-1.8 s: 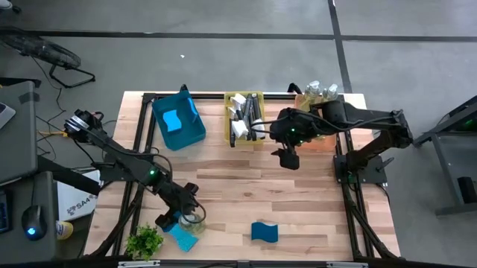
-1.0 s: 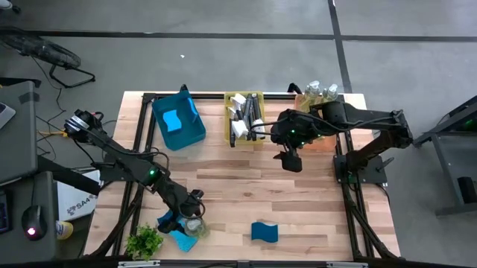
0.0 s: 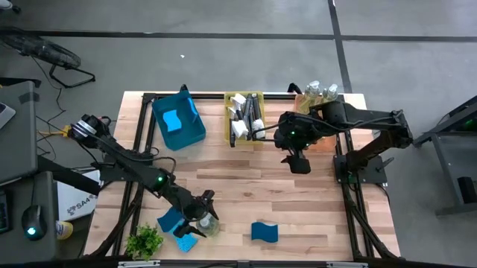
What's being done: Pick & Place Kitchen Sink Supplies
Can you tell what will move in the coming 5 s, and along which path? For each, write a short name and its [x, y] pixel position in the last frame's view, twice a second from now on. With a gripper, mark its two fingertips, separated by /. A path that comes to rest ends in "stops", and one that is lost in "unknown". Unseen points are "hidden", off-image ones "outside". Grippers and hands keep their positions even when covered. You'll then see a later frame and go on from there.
clear soap bottle: [208, 225] [213, 220] [230, 196] [241, 174] [243, 168] [243, 169] [244, 169] stops
robot's left gripper: [218, 220]/[207, 237] [222, 218]/[216, 229] [237, 194]/[236, 206] [250, 167]/[250, 179] [252, 161]/[252, 173] [252, 163]/[251, 175] [253, 163]/[252, 175] [254, 160]/[254, 172] stops
robot's right gripper: [282, 162]/[279, 148] [281, 159]/[280, 145] [277, 165]/[277, 150] [266, 165]/[267, 149] [247, 172]/[246, 155] [240, 178]/[239, 161] [244, 178]/[242, 161] [257, 170]/[256, 153] [254, 169]/[253, 152] [248, 177]/[246, 159] [248, 177]/[246, 160]

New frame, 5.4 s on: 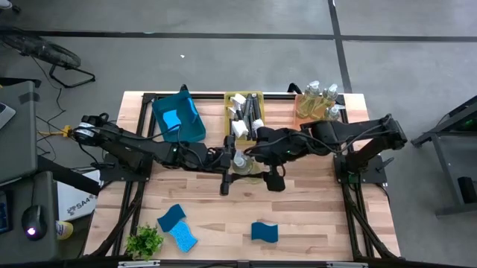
clear soap bottle: [247, 166] [245, 165] [248, 160] [250, 155] [259, 144] [290, 113] [301, 112] [302, 114] [304, 115] stops
robot's left gripper: [254, 158]/[254, 171] [254, 158]/[254, 170] [254, 158]/[254, 170] [254, 152]/[255, 171] [251, 147]/[254, 166] [251, 149]/[253, 168] [249, 144]/[253, 162] stops
robot's right gripper: [250, 180]/[246, 161] [246, 177]/[243, 159] [244, 174]/[242, 160] [243, 167]/[243, 154] [254, 152]/[256, 140] [286, 116]/[295, 108] [294, 116]/[304, 110] [292, 121]/[303, 118] [299, 113]/[309, 111] [300, 111]/[310, 110] [298, 115]/[308, 114]

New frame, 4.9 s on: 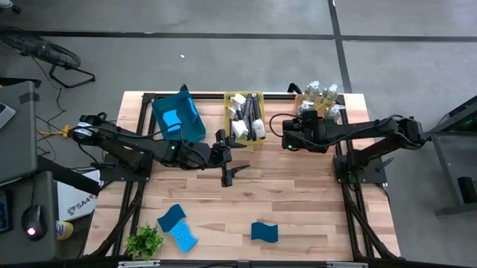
robot's left gripper: [247, 147]/[250, 165] [247, 147]/[250, 165] [248, 149]/[250, 167] [248, 150]/[250, 168] [248, 150]/[250, 168] [248, 149]/[250, 168] [247, 150]/[250, 168] [248, 152]/[250, 170] [243, 169]/[244, 185] [236, 183]/[239, 199] [237, 193]/[241, 208]
robot's right gripper: [298, 114]/[308, 113] [296, 117]/[309, 116] [296, 121]/[309, 120] [298, 124]/[314, 124] [303, 126]/[319, 126] [301, 137]/[317, 136] [295, 149]/[310, 146] [292, 163]/[305, 158] [285, 199]/[291, 185] [283, 231]/[284, 214] [279, 236]/[278, 220]

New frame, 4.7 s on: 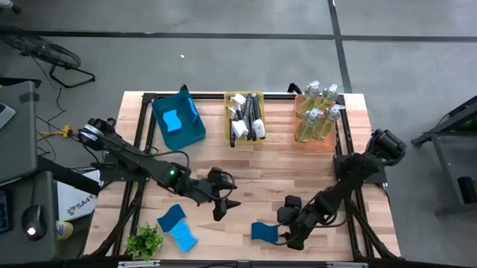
dark blue wavy sponge: [265, 232] [265, 232] [265, 232] [265, 232] [262, 223] [258, 213] [253, 203] [251, 204] [249, 205] [244, 203] [244, 203]
robot's left gripper: [237, 188]/[241, 203] [237, 195]/[242, 209] [238, 195]/[243, 209] [238, 194]/[243, 208] [238, 194]/[243, 208] [237, 195]/[243, 207] [238, 193]/[248, 198] [239, 193]/[246, 203] [234, 194]/[241, 205] [235, 195]/[241, 206] [236, 198]/[239, 203]
robot's right gripper: [280, 236]/[280, 220] [277, 236]/[277, 221] [275, 232]/[275, 221] [275, 230]/[275, 223] [275, 226]/[275, 226] [271, 216]/[271, 216] [267, 199]/[267, 199] [264, 199]/[264, 199] [263, 199]/[263, 199] [256, 198]/[256, 198] [258, 198]/[258, 198]

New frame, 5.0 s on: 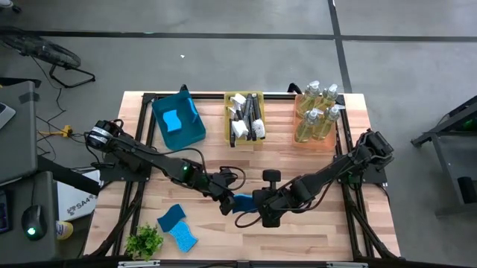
dark blue wavy sponge: [244, 203] [244, 203] [235, 184] [226, 164] [214, 145] [199, 125] [185, 109] [183, 110] [183, 113] stops
robot's left gripper: [236, 198]/[239, 203] [237, 202]/[238, 202] [237, 202]/[237, 202] [230, 185]/[230, 185] [206, 146]/[206, 147] [190, 125]/[190, 125] [181, 115]/[182, 115] [181, 117]/[181, 116] [182, 119]/[182, 119] [182, 119]/[183, 119] [182, 122]/[186, 120]
robot's right gripper: [258, 198]/[258, 198] [258, 198]/[258, 198] [259, 204]/[259, 198] [274, 184]/[278, 172] [276, 177]/[280, 167] [274, 168]/[279, 158] stops

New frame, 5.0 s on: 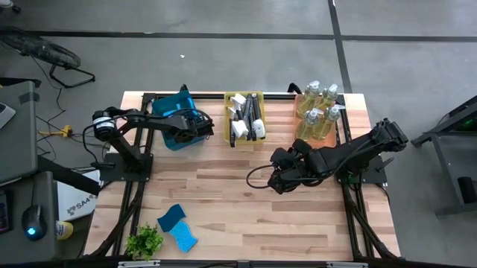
robot's left gripper: [182, 122]/[186, 120] [181, 123]/[188, 120] [180, 118]/[190, 114] [182, 113]/[192, 112] [190, 142]/[196, 146] [183, 175]/[190, 181] [175, 194]/[183, 201] [171, 202]/[179, 209] [171, 202]/[179, 209] [173, 204]/[179, 210] [176, 204]/[180, 208]
robot's right gripper: [275, 165]/[281, 156] [275, 166]/[282, 157] [275, 166]/[282, 157] [275, 166]/[281, 157] [275, 167]/[280, 157] [277, 177]/[282, 167] [280, 188]/[285, 177] stops

